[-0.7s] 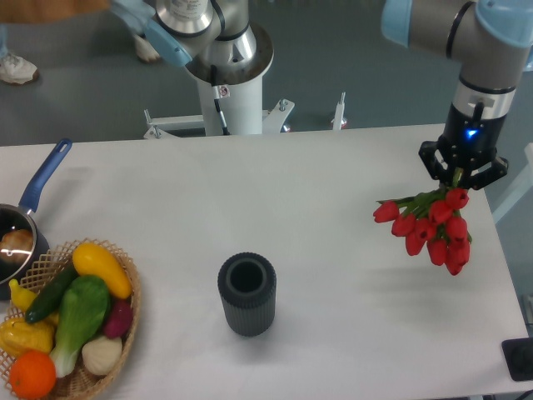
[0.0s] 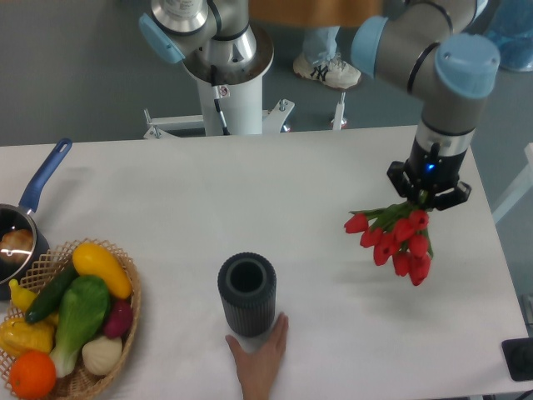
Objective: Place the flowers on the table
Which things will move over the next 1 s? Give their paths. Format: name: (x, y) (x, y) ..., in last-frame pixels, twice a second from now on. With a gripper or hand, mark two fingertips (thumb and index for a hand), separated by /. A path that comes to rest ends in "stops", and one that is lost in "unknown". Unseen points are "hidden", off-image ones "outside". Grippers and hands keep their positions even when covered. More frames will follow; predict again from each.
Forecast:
red tulip bouquet: (396, 237) (370, 248) (356, 271)
dark ribbed cylindrical vase: (247, 294) (218, 278) (214, 278)
black robot gripper: (416, 202)/(430, 206) (384, 221)/(397, 225) (370, 235)/(397, 244)
human hand: (228, 337)/(281, 314) (204, 311)/(249, 288) outside

